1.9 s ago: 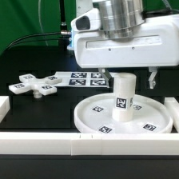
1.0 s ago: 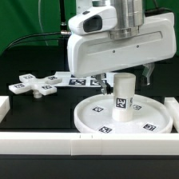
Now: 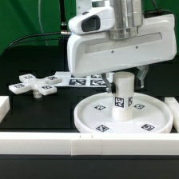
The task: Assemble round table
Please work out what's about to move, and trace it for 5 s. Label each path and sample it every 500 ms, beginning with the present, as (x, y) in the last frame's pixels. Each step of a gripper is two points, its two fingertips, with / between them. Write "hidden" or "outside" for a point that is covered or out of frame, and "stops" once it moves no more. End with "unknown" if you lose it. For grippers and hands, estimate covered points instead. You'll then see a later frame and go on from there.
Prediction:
gripper: (115, 92)/(134, 88) (112, 91)/(133, 89) (107, 91)/(138, 89) (109, 85)/(143, 82) (105, 80)/(137, 75) (87, 65)/(119, 60) (50, 68)/(80, 64) (39, 68)/(69, 65) (30, 70)/(58, 69) (29, 71)/(57, 70) (21, 76)/(48, 75)

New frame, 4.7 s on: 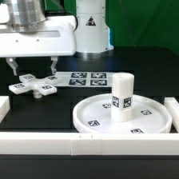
white cross-shaped table base: (36, 85) (36, 85) (36, 85) (36, 85) (36, 85) (36, 85) (54, 74) (77, 61) (95, 56) (113, 52) (117, 55)
gripper: (23, 74)/(50, 73) (20, 76)/(48, 75) (21, 81)/(47, 81) (22, 82)/(48, 82) (23, 84)/(49, 84) (26, 85)/(44, 85) (40, 76)/(58, 76) (74, 56)/(96, 55) (75, 58)/(97, 56) (106, 50)/(131, 47) (104, 53)/(127, 50)

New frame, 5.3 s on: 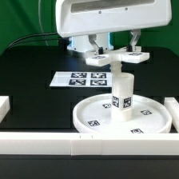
white cross-shaped table base: (117, 58) (124, 60) (123, 63) (122, 67) (121, 70) (122, 71) (124, 71) (124, 70) (124, 71) (123, 71) (123, 72)
gripper: (104, 57)/(127, 54) (111, 59)/(134, 56) (111, 62)/(133, 60) (110, 70)/(132, 68) (109, 71)/(131, 68) (109, 70)/(131, 68) (114, 69)/(135, 70) (117, 68)/(131, 71) (122, 68)/(126, 73) (126, 67)/(122, 74) (128, 66)/(119, 75)

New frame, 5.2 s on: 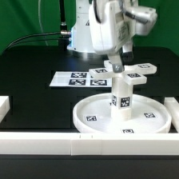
gripper: (128, 60)/(122, 69) (129, 52)/(127, 59) (125, 53)/(144, 58) (120, 55)/(149, 56) (114, 61)/(149, 56) (116, 64)/(145, 56) (120, 68)/(137, 58) (117, 72)/(132, 61) (115, 75)/(130, 64) (117, 75)/(128, 67) (117, 75)/(128, 68)

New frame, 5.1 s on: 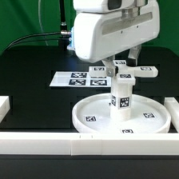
gripper: (116, 75)/(129, 68) (111, 73)/(132, 70) (113, 72)/(135, 71) (115, 71)/(135, 72) (119, 70)/(131, 74) (122, 70)/(127, 74) (129, 69)/(122, 74) (131, 65)/(120, 71) (130, 63)/(122, 69) (123, 62)/(141, 67) (114, 64)/(146, 65)

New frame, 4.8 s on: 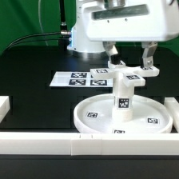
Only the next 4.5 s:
gripper: (120, 64)/(143, 66) (117, 65)/(154, 64) (114, 69)/(149, 64) (117, 71)/(141, 63) (115, 72)/(134, 64) (115, 75)/(131, 65) (114, 78)/(131, 68) (117, 76)/(128, 70) (113, 75)/(132, 71) (114, 74)/(136, 73)

